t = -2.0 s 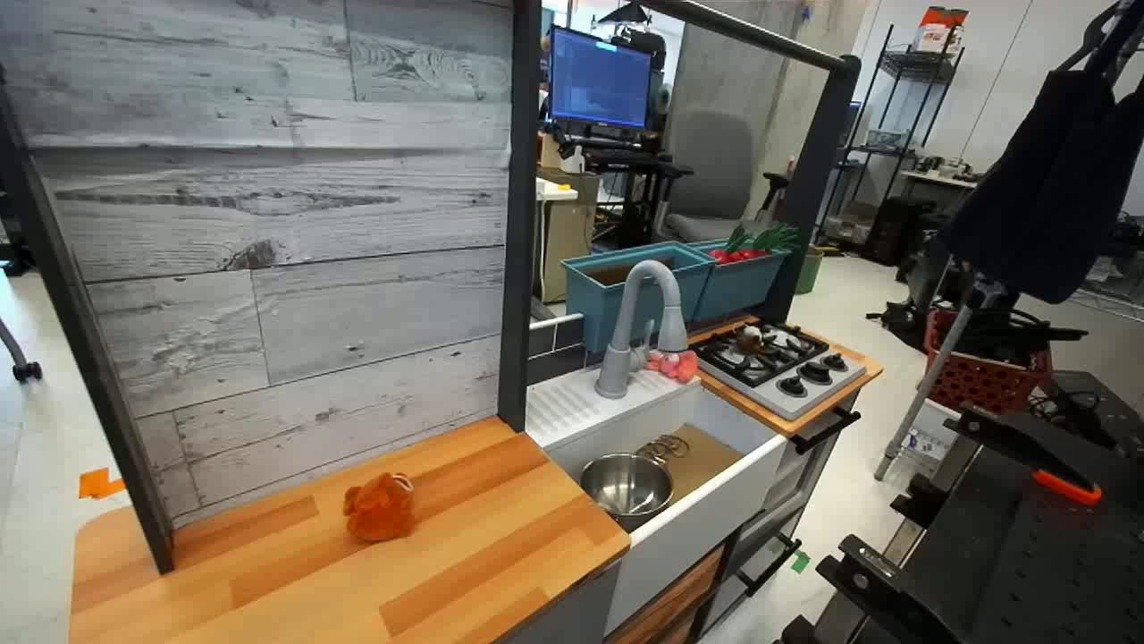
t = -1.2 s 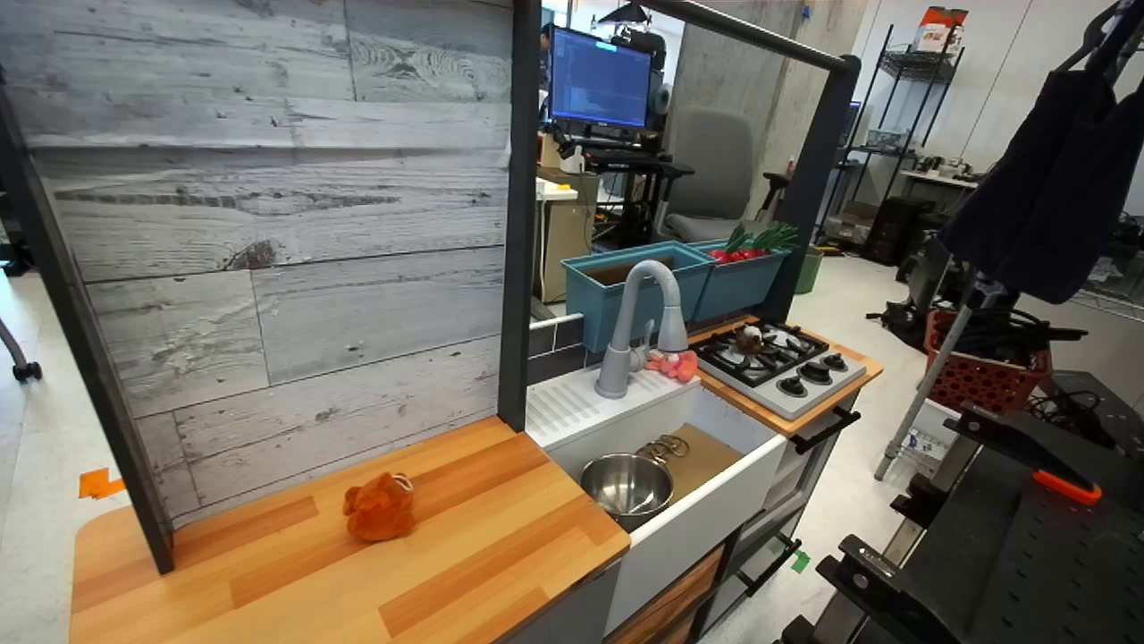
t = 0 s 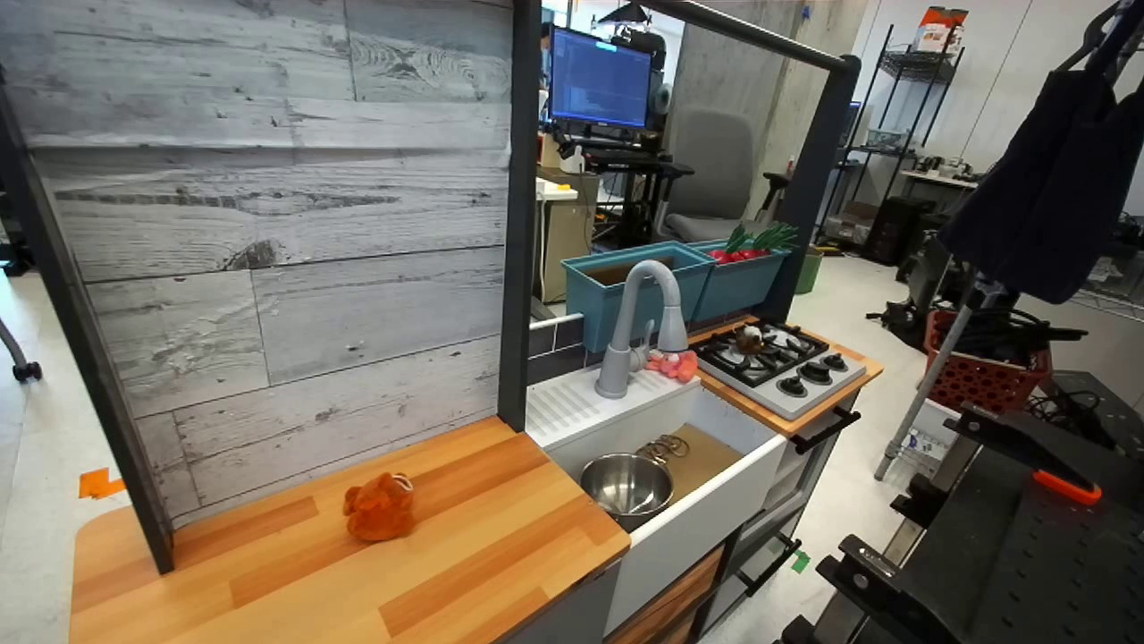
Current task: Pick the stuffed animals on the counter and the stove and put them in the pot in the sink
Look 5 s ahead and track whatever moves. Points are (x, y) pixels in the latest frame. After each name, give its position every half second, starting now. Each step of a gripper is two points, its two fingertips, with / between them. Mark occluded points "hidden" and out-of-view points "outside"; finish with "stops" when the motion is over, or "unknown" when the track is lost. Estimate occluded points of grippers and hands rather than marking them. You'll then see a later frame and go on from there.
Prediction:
gripper: outside outside outside outside (741, 72)/(629, 57) (755, 59)/(644, 42) (732, 99)/(624, 91) (578, 238)/(492, 261) (549, 281)/(463, 307) (528, 333)/(441, 367) (481, 438)/(398, 491)

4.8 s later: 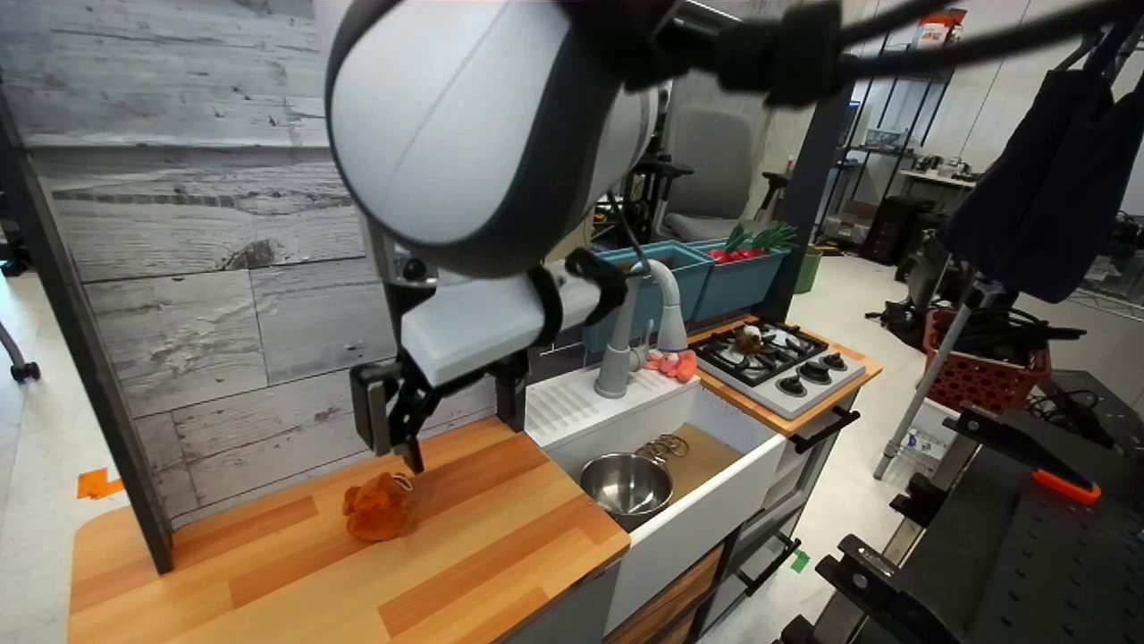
orange stuffed animal: (379, 508) (379, 508) (379, 508) (382, 509) (408, 490) (461, 439) (559, 451) (675, 441) (693, 434) (686, 429) (673, 426)
gripper: (502, 409)/(419, 458) (433, 453)/(343, 508) (425, 463)/(337, 513) (427, 487)/(363, 526) (393, 511)/(374, 524) (454, 462)/(444, 468) (556, 457)/(547, 461) (667, 441)/(658, 443) (708, 410)/(699, 411) (688, 401)/(679, 403) (677, 429)/(668, 431)

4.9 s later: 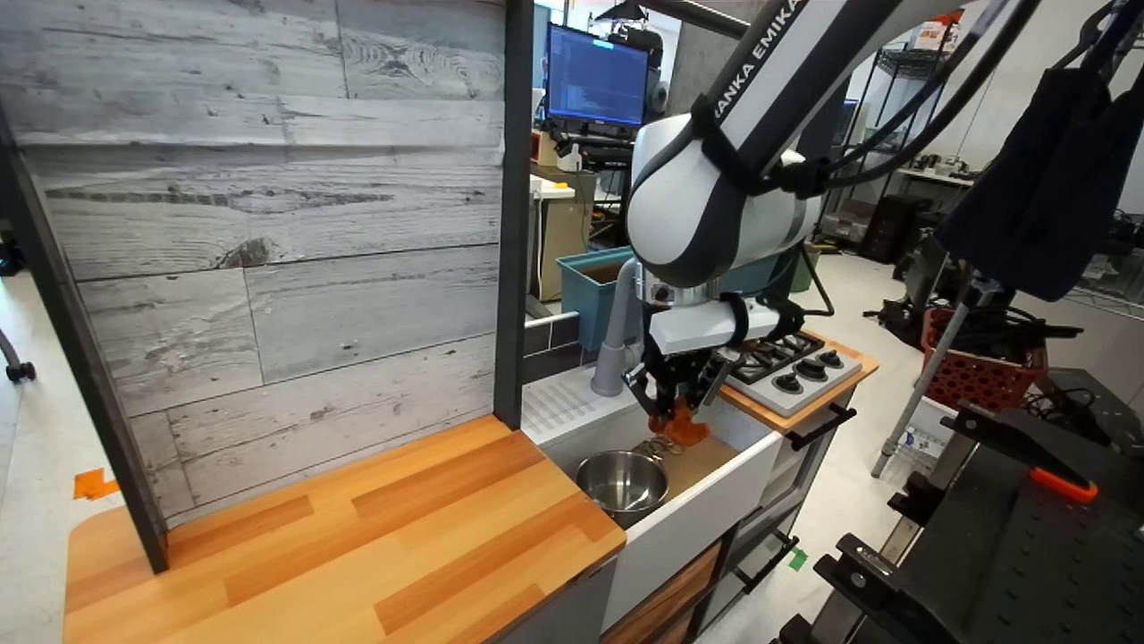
orange stuffed animal: (679, 424) (632, 441) (629, 434) (641, 436) (635, 456) (608, 490) stops
gripper: (681, 431)/(672, 433) (621, 435)/(613, 439) (618, 434)/(609, 438) (636, 429)/(628, 433) (648, 429)/(622, 442) (667, 425)/(612, 457) (744, 427)/(685, 467) (806, 397)/(744, 430) (805, 395)/(742, 427) (804, 267)/(738, 273) (829, 186)/(767, 168)

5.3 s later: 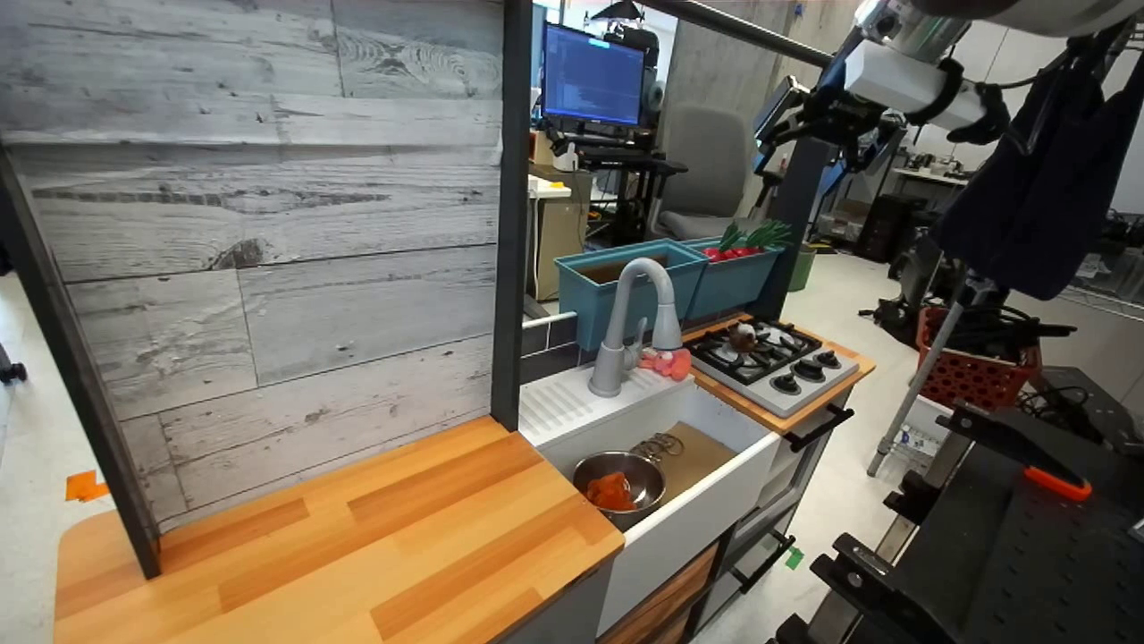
gripper: (820, 190)/(757, 172) (839, 203)/(776, 196) (841, 208)/(780, 208) (851, 225)/(799, 229) (883, 245)/(832, 256) (859, 246)/(811, 256) (773, 274)/(726, 283) (730, 299)/(687, 309) (731, 334)/(694, 349) (718, 339)/(683, 354) (702, 339)/(666, 356)

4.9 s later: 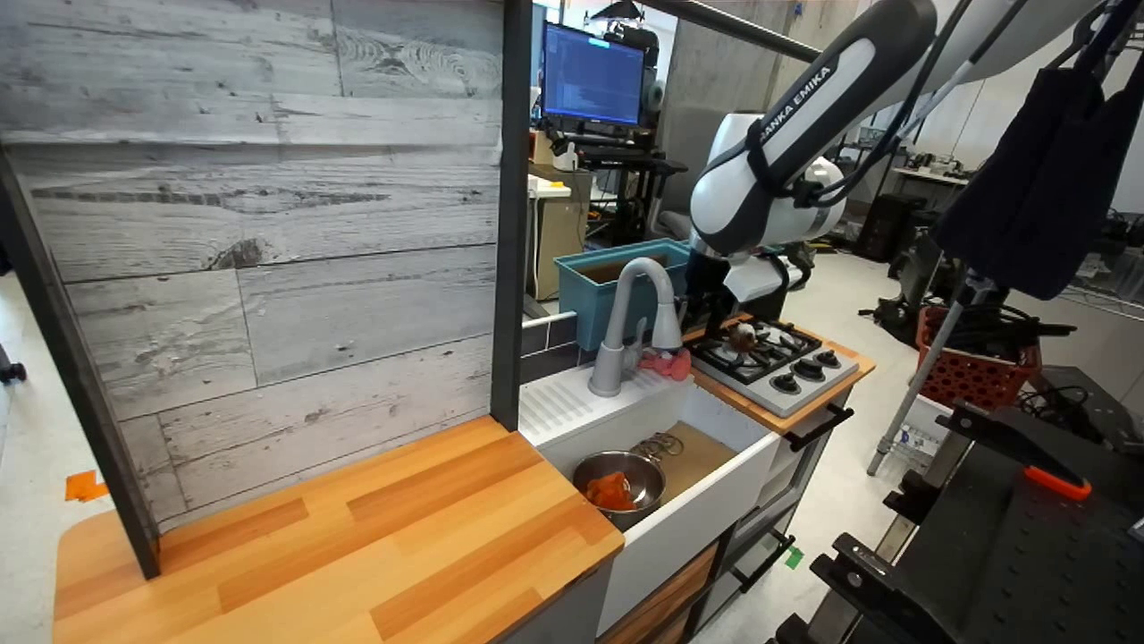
pink stuffed animal: (669, 363) (669, 363) (671, 363) (675, 364) (682, 366) (690, 370) (687, 421) (666, 441) (635, 407) (650, 430) (666, 429)
gripper: (710, 337)/(675, 353) (685, 346)/(648, 363) (694, 350)/(658, 367) (691, 364)/(669, 375) (694, 370)/(689, 373) (696, 371)/(693, 375) (698, 421)/(696, 426) (684, 458)/(682, 465) (638, 407)/(634, 413) (650, 427)/(647, 434) (684, 437)/(681, 444)

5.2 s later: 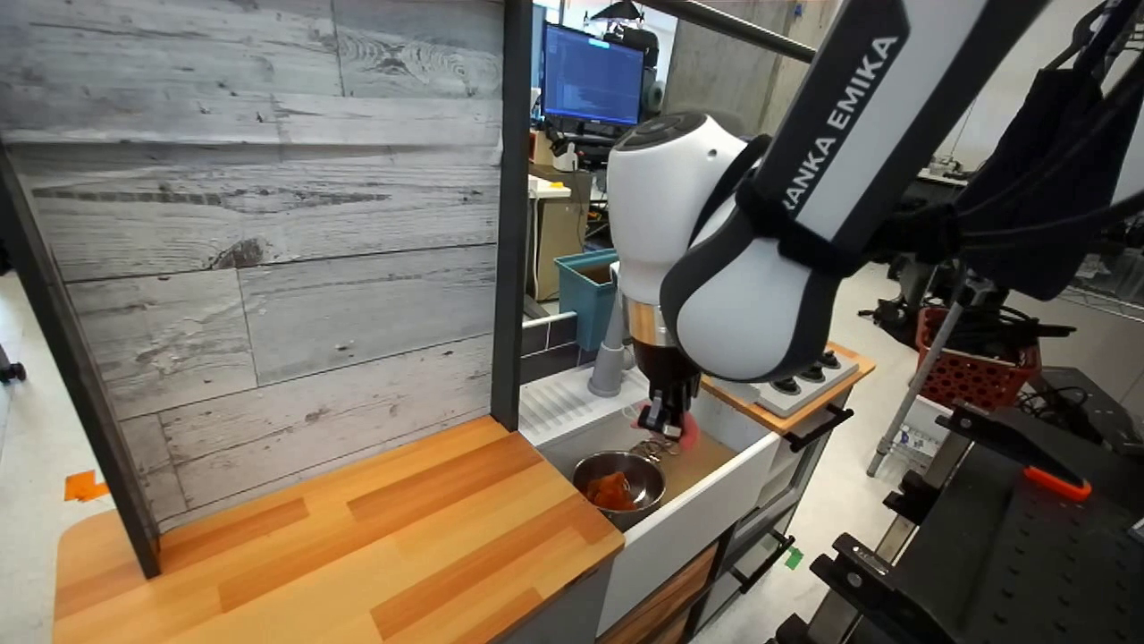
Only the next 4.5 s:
pink stuffed animal: (672, 428) (652, 434) (642, 481) stops
gripper: (679, 428)/(676, 435) (659, 422)/(654, 430) (657, 408)/(637, 443) (715, 396)/(692, 447) (824, 361)/(798, 403) (882, 324)/(849, 355) (874, 320)/(844, 352) (766, 222)/(729, 236) (727, 229)/(693, 238) (726, 229)/(691, 237)

